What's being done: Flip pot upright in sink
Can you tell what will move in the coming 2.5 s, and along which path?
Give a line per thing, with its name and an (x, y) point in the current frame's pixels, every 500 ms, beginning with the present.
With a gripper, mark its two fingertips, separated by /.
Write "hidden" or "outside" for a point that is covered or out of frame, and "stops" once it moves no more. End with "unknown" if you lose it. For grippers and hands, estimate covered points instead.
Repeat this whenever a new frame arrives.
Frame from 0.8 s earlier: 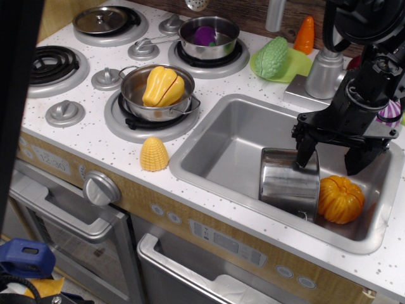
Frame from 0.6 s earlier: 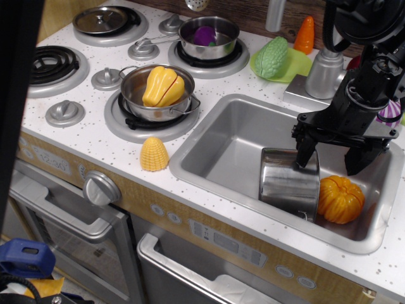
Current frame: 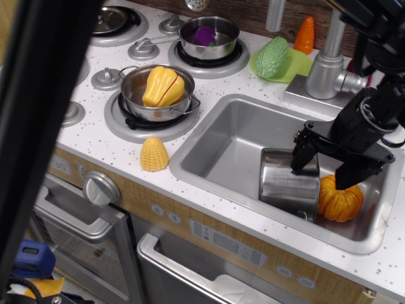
tall steel pot: (289, 184) (289, 184) (280, 179) (272, 172) (282, 174) (287, 175)
black robot gripper: (294, 170)/(339, 188) (286, 168)/(323, 188) (285, 157)/(302, 171) (271, 142)/(286, 150) (255, 150)/(267, 154) (246, 161)/(260, 165)

